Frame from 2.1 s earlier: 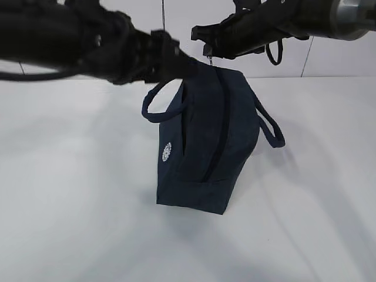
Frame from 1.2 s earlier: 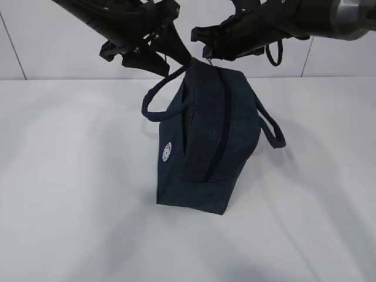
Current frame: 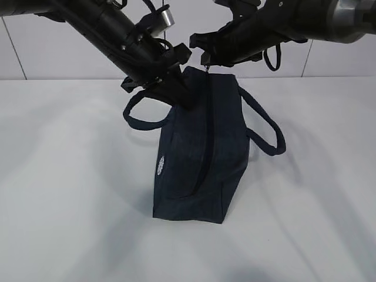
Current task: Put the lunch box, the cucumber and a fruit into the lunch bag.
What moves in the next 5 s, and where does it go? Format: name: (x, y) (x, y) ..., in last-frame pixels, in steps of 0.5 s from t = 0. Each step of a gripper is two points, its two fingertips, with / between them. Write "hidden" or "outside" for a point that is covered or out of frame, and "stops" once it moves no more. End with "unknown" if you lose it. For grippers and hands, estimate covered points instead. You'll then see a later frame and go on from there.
navy lunch bag: (201, 145) (204, 156) (204, 162) (201, 165) (199, 167) (198, 168) (198, 167) (196, 167) (191, 165) (190, 164) (188, 164)
robot's left gripper: (191, 109)/(191, 108) (200, 125)/(200, 125) (195, 123)/(195, 123) (194, 124)/(194, 124) (189, 124)/(189, 124) (185, 125)/(186, 125) (175, 104)/(197, 105) (193, 109)/(205, 108) (198, 105)/(199, 105) stops
robot's right gripper: (207, 61)/(207, 61) (207, 79)/(207, 79) (214, 85)/(214, 85) (213, 96)/(213, 96) (213, 102)/(213, 102) (210, 106)/(210, 106) (207, 95)/(207, 95) (208, 95)/(208, 95) (210, 104)/(210, 104) (211, 105)/(211, 105) (210, 99)/(212, 99)

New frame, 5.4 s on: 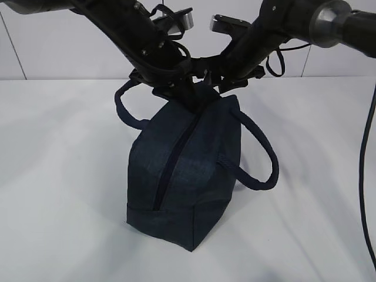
robot's left gripper: (195, 108)/(195, 108) (189, 111)/(199, 111) (175, 96)/(196, 96) (140, 57)/(164, 61) (91, 32)/(115, 38) (16, 33)/(38, 40) outside outside outside stops
robot's right gripper: (207, 89)/(221, 90) (235, 75)/(252, 72) (248, 66)/(266, 63) (263, 33)/(283, 29) (301, 26)/(325, 22) (364, 57)/outside outside outside stops

